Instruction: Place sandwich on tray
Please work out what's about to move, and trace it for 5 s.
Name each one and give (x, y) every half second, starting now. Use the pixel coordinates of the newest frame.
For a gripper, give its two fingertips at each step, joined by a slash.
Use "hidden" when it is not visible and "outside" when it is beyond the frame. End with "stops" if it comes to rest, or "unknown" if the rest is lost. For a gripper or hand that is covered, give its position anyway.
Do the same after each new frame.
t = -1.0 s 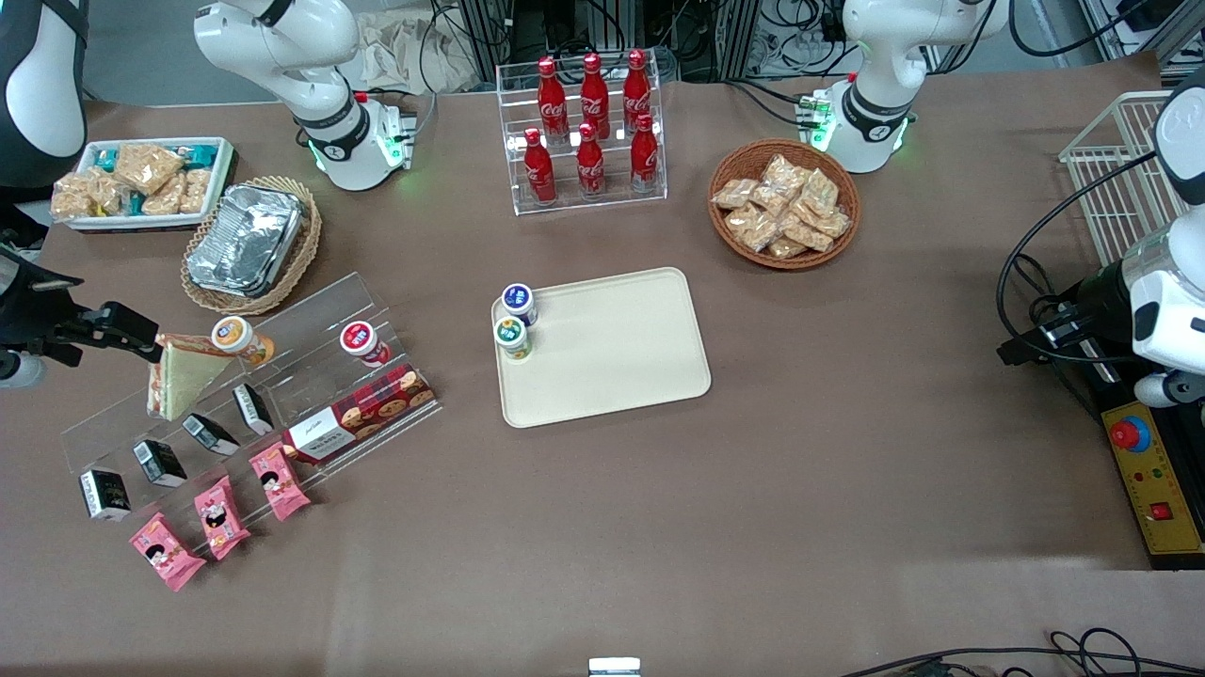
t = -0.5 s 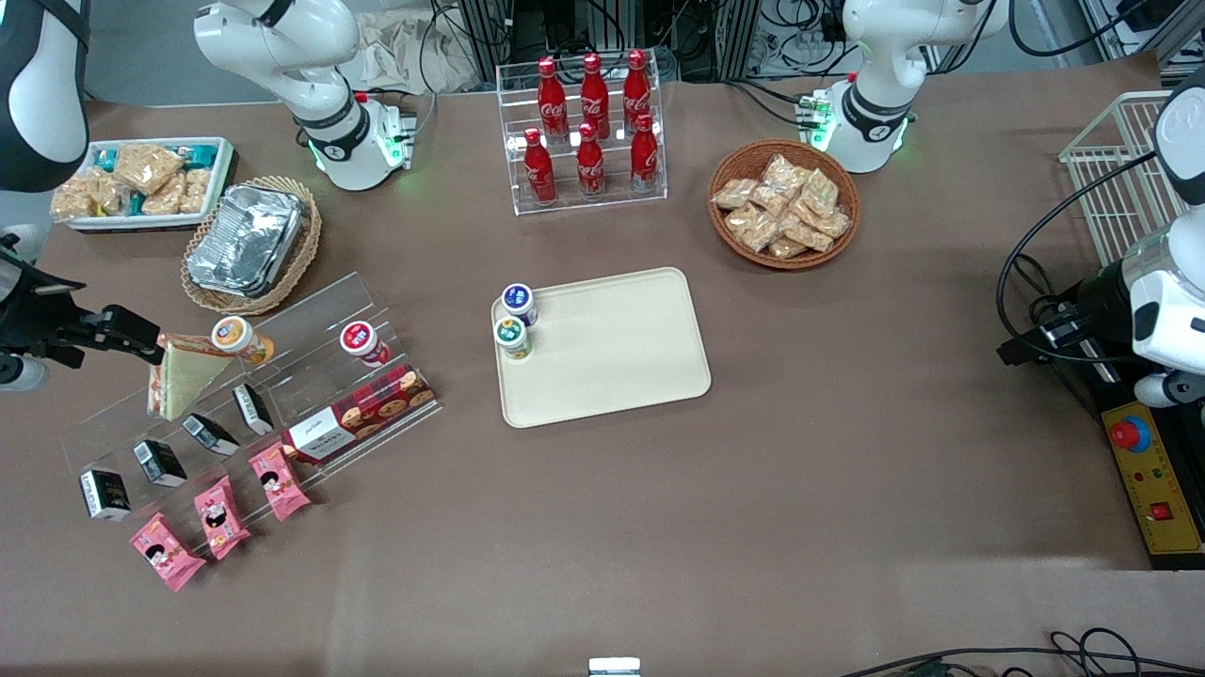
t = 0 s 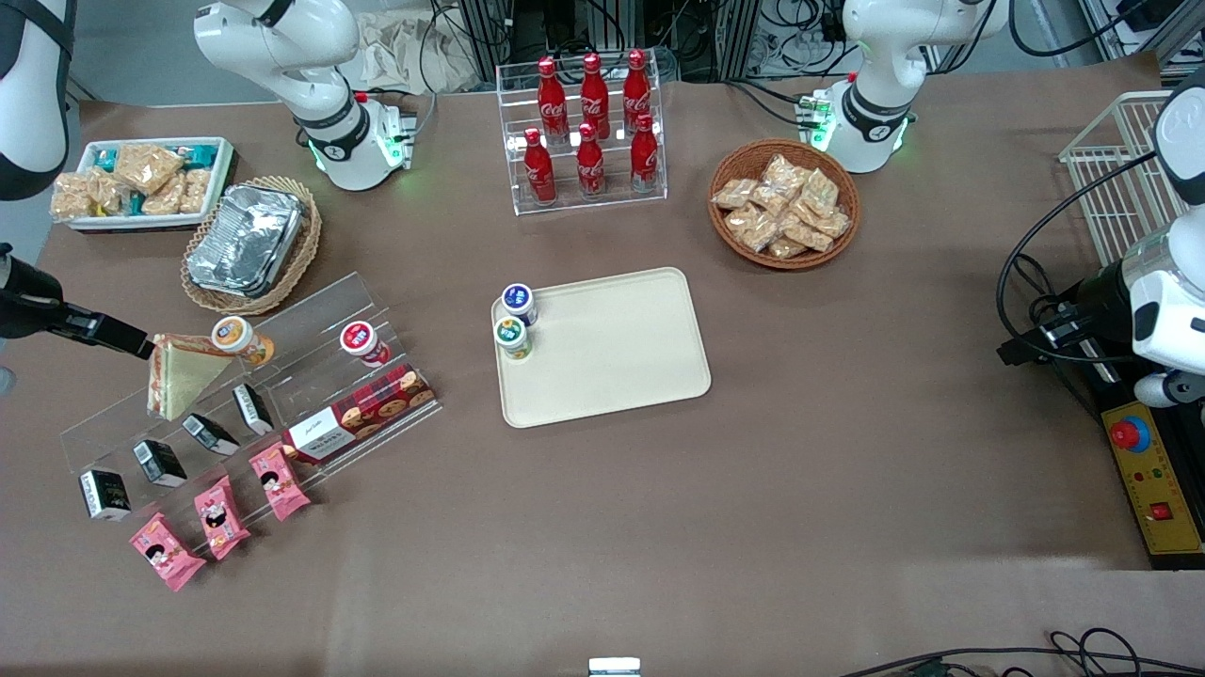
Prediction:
wrapped triangular sandwich: (183, 372) (183, 372) (183, 372) (183, 372) (183, 372) (183, 372) (181, 372) (171, 361) (173, 339) (202, 319) (314, 310)
gripper: (87, 334)/(149, 351) (85, 312)/(135, 344) (97, 313)/(142, 342) (125, 327)/(168, 352) (139, 332)/(181, 356) (159, 347)/(199, 370) (168, 354)/(196, 367) (177, 350)/(196, 356) (147, 322)/(158, 325) (190, 305)/(202, 310) (306, 296)/(316, 304)

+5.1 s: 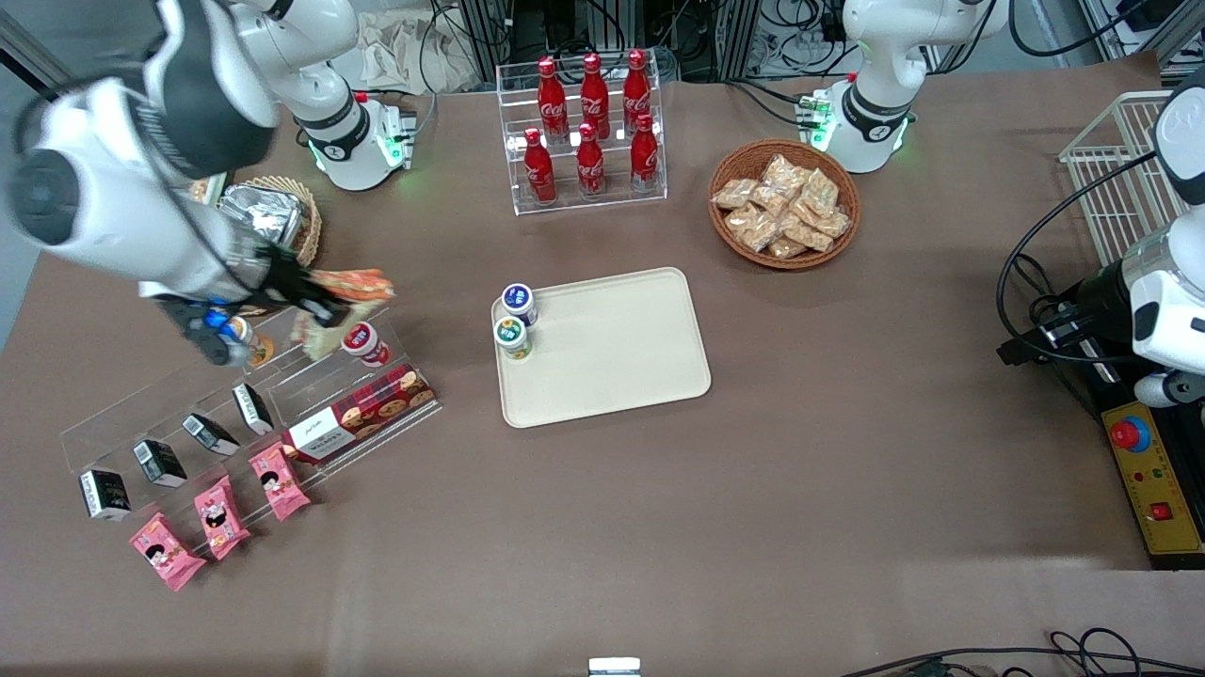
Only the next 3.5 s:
wrapped triangular sandwich: (343, 308) (493, 333) (530, 354) (558, 374) (582, 391) stops
gripper: (336, 299)/(346, 309) (501, 324)/(508, 335) (565, 358)/(570, 369) (591, 371)/(595, 381) (586, 378)/(597, 402) (578, 368)/(599, 408) (547, 335)/(581, 374) (462, 313)/(514, 341)

